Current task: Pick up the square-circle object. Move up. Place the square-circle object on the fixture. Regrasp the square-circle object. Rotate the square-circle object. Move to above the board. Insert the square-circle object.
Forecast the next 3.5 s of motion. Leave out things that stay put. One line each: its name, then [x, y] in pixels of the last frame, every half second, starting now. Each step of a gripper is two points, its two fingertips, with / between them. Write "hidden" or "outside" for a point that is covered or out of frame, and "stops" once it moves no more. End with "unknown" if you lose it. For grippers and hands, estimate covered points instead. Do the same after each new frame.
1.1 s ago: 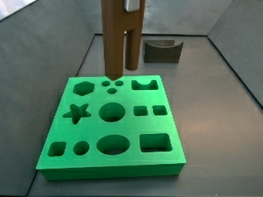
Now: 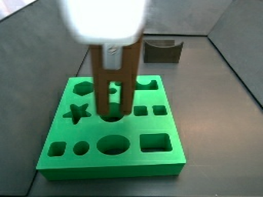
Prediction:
brown square-circle peg: [115, 67] [70, 82] [62, 97] [49, 106] [44, 108] [46, 110] [49, 120] [58, 127]
green board with shaped holes: [113, 127] [113, 127] [113, 127] [111, 127] [110, 127] [109, 128] [107, 129] [110, 130]
gripper: [112, 70]/[113, 55] [65, 89]/[68, 70] [55, 107]/[60, 86] [36, 119]/[46, 97] [35, 115]/[45, 94] [32, 119]/[44, 98] [36, 129]/[49, 109] [50, 137]/[61, 116]

